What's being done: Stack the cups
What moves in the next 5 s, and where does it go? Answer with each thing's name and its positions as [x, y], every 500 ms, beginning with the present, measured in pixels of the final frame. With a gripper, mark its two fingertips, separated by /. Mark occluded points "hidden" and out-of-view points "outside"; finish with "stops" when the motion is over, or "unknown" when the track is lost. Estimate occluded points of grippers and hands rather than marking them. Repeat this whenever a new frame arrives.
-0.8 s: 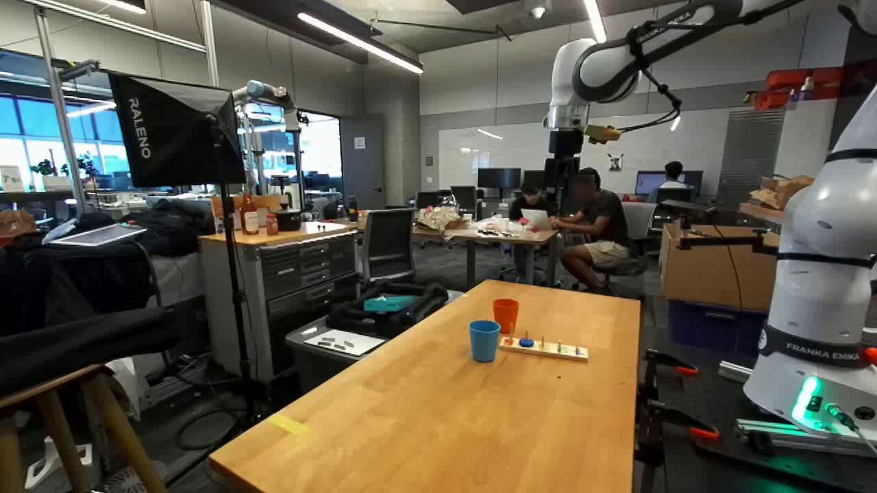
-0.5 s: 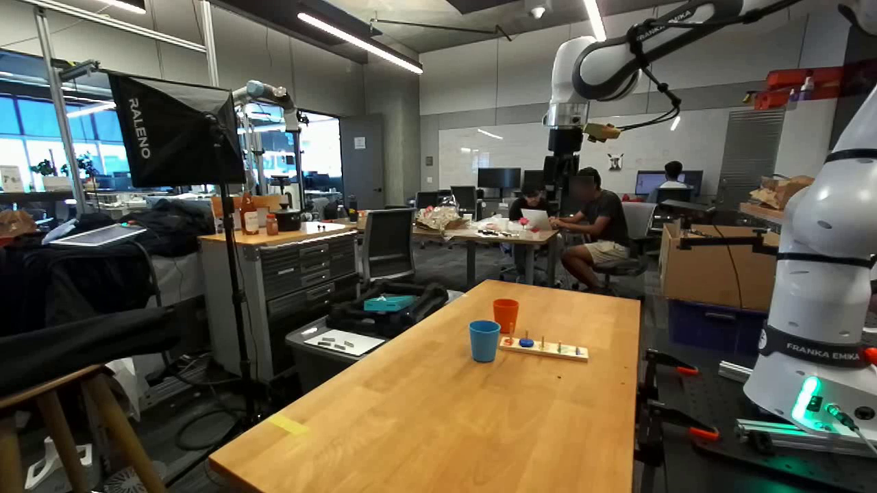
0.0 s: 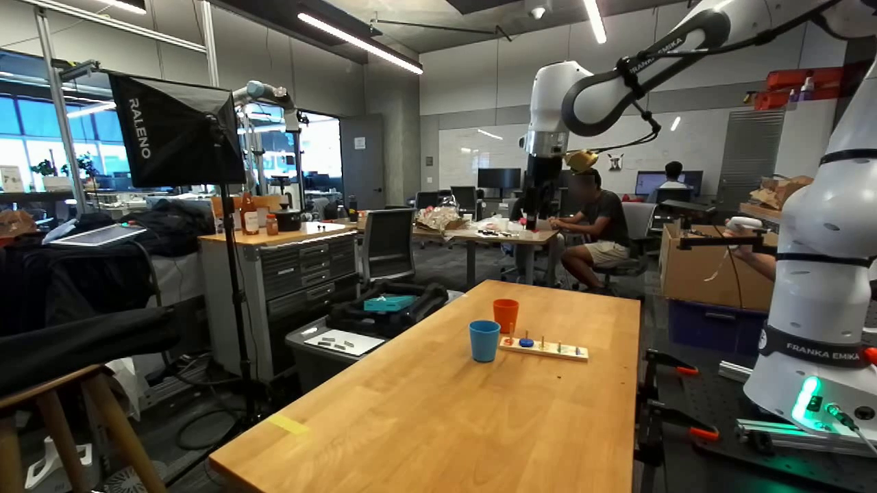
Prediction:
blue cup: [484, 341] [484, 341] [484, 341] [482, 340] [479, 338] [478, 323] [477, 289] [487, 270] [498, 278] [505, 291] [504, 306]
gripper: [541, 219]/[531, 230] [507, 275]/[500, 296] [492, 315]/[485, 338] [478, 340]/[471, 361] [473, 348]/[471, 356] [475, 332]/[474, 333] [471, 297]/[471, 298] [482, 276]/[481, 277] [498, 287]/[498, 288] [501, 292]/[501, 293] [504, 288]/[497, 298]

